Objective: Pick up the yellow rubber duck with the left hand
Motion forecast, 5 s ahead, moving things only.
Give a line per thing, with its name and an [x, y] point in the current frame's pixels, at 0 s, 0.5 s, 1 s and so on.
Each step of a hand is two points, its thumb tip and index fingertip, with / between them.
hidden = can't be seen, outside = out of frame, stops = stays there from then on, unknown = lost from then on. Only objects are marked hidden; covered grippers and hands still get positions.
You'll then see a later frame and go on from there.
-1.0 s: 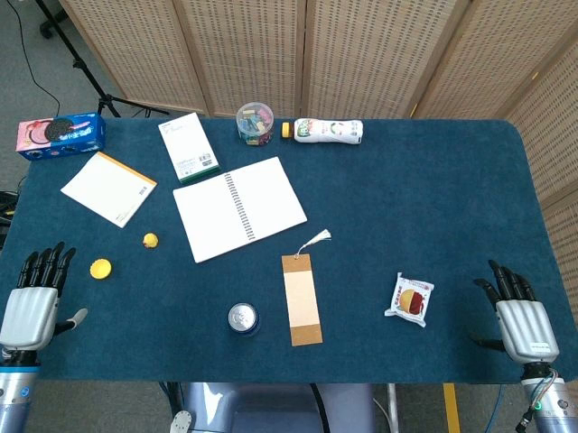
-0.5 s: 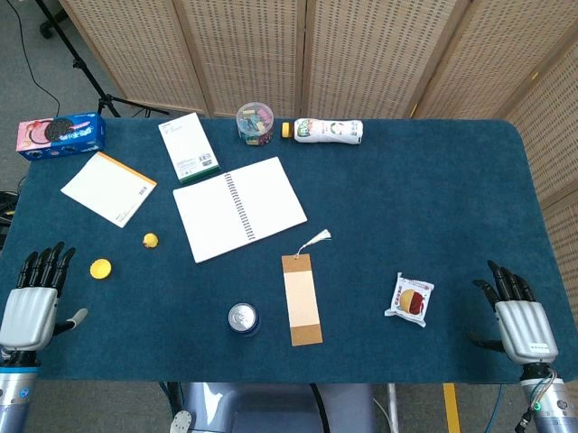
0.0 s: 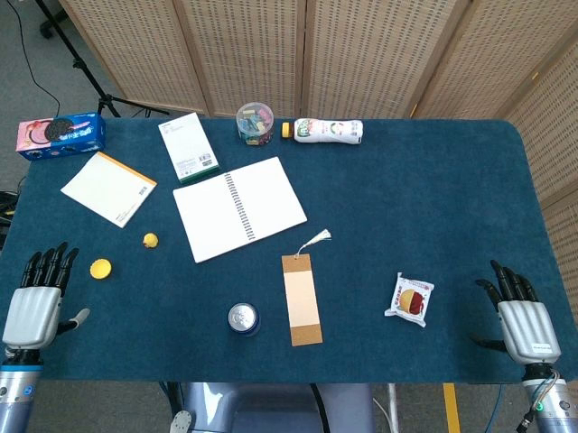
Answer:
left hand: [88, 310]/[78, 249] [98, 290]/[90, 232] [111, 276]/[112, 235] [126, 258]/[127, 229] [140, 253]/[141, 228] [147, 249]/[148, 229] [149, 247]/[149, 230] [151, 247]/[151, 233] [146, 248]/[146, 234] [148, 244]/[148, 230] [145, 253]/[144, 238]

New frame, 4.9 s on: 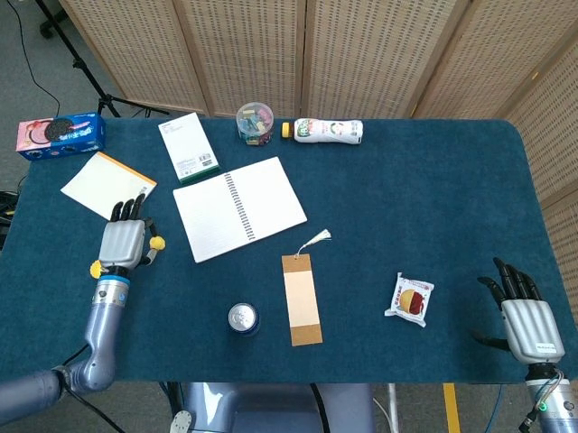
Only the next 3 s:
yellow rubber duck: [157, 244] [107, 257] [89, 266] [88, 268] [94, 269] stops
left hand: [155, 250]/[154, 235] [105, 264]/[105, 249] [87, 274]/[86, 259] [86, 274]/[85, 260] [92, 275]/[92, 261] [94, 276]/[93, 261] [97, 278]/[94, 260]

